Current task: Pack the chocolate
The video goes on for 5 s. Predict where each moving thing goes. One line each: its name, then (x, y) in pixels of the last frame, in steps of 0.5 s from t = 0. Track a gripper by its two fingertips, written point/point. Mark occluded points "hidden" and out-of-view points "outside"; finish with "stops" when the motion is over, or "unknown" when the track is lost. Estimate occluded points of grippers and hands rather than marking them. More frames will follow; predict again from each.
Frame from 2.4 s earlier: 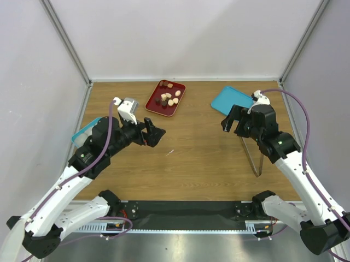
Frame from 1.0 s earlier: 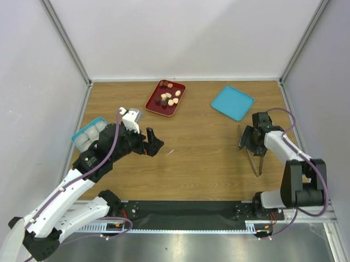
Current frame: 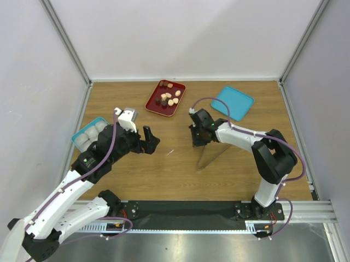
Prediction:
metal tongs: (212, 148) (212, 148) (212, 148) (212, 148) (210, 146) (203, 144) stops
robot's left gripper: (141, 136)/(159, 139) (137, 135)/(155, 137) (133, 136)/(151, 139) (134, 137)/(152, 139) (134, 136)/(152, 139) (135, 136)/(153, 139) (139, 135)/(157, 136) (177, 144)/(193, 151) (189, 150)/(205, 159) (188, 149)/(202, 157) (190, 148)/(203, 156)
robot's right gripper: (195, 145)/(195, 145) (194, 140)/(208, 143) (201, 144)/(216, 154) (204, 146)/(219, 157) (202, 146)/(217, 155) (193, 149)/(207, 153) (188, 145)/(205, 150) (241, 104)/(254, 116) (239, 105)/(252, 115) stops

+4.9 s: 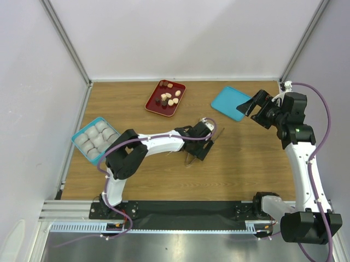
metal tongs: (201, 143) (201, 143) (200, 143) (199, 137) (196, 128) (172, 111) (159, 102) (159, 105) (160, 108) stops
robot's left gripper: (190, 148)/(203, 157) (191, 147)/(204, 155) (193, 147)/(203, 153) (190, 144)/(199, 150) (187, 130)/(197, 136) (163, 113)/(174, 117) (149, 103)/(159, 105) (154, 112)/(163, 114) (156, 114)/(164, 116) stops
robot's right gripper: (238, 107)/(252, 116) (238, 108)/(252, 117) (238, 108)/(252, 117) (238, 108)/(251, 117) (237, 108)/(251, 117) (232, 112)/(245, 120) (222, 117)/(236, 123) stops

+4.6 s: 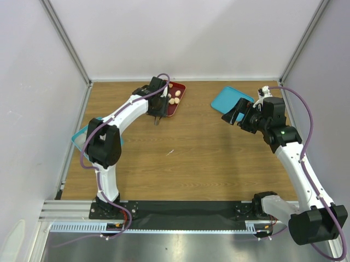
metal tongs: (160, 110) (160, 111) (160, 111) (137, 117) (114, 123) (102, 130) (102, 132) (102, 130) (101, 123) (127, 112) (146, 107)
robot's left gripper: (156, 115)/(164, 117) (157, 116)/(164, 117) (157, 116)/(163, 117) (151, 113)/(157, 114) (118, 115)/(123, 114) (99, 137)/(104, 134) (99, 137)/(105, 135) (98, 136)/(106, 133) (96, 132)/(104, 128) (124, 114)/(132, 113) (149, 114)/(156, 114)
robot's right gripper: (223, 117)/(237, 123) (223, 117)/(237, 123) (223, 117)/(238, 123) (223, 117)/(238, 123) (222, 120)/(236, 125) (217, 123)/(231, 127) (217, 124)/(231, 127) (218, 124)/(233, 127) (218, 124)/(233, 127) stops

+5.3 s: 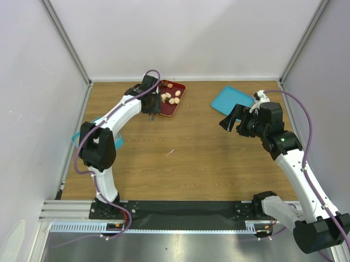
metal tongs: (154, 105) (156, 107) (155, 106) (152, 104) (151, 105) (148, 105) (145, 104) (118, 120) (95, 137) stops
robot's left gripper: (151, 112)/(158, 112) (153, 114)/(159, 114) (152, 114)/(158, 114) (147, 107)/(153, 107) (149, 113)/(156, 113) (152, 114)/(158, 115) (150, 114)/(154, 114) (110, 120)/(114, 119) (91, 144)/(95, 142) (93, 144)/(97, 142) (93, 144)/(99, 141)

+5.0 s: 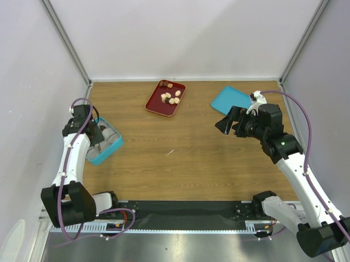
metal tongs: (96, 138) (92, 128) (130, 118) (162, 109) (163, 108) (165, 108) (165, 107) (156, 107) (111, 121) (90, 135) (86, 141)
robot's left gripper: (92, 144)/(99, 141) (90, 131)/(97, 128) (137, 111)/(143, 111) (159, 113)/(165, 114) (160, 116)/(167, 117) (162, 112)/(169, 114) (162, 113)/(168, 114) (158, 108)/(163, 109) (111, 119)/(117, 117) (87, 141)/(92, 138) (84, 149)/(89, 146)
robot's right gripper: (216, 124)/(232, 126) (217, 124)/(233, 126) (218, 124)/(234, 127) (219, 124)/(236, 128) (219, 124)/(237, 127) (220, 124)/(237, 127) (220, 124)/(238, 127) (220, 124)/(237, 127) (217, 123)/(233, 126) (213, 127)/(229, 129) (210, 131)/(226, 130)

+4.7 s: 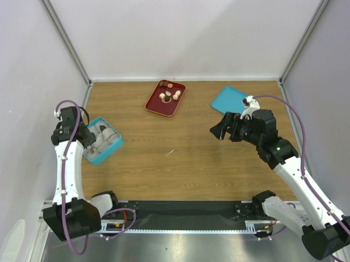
metal tongs: (86, 140) (85, 142) (86, 141) (97, 130) (125, 109) (151, 106) (160, 103) (162, 107) stops
robot's left gripper: (85, 146)/(90, 143) (83, 149)/(88, 146) (82, 151)/(89, 146) (81, 138)/(88, 134) (125, 110)/(133, 109) (149, 108)/(156, 109) (157, 107)/(163, 108) (159, 111)/(165, 113) stops
robot's right gripper: (211, 129)/(227, 130) (210, 131)/(226, 130) (211, 131)/(227, 130) (212, 131)/(229, 130) (214, 124)/(232, 126) (217, 122)/(236, 125) (218, 123)/(236, 125) stops

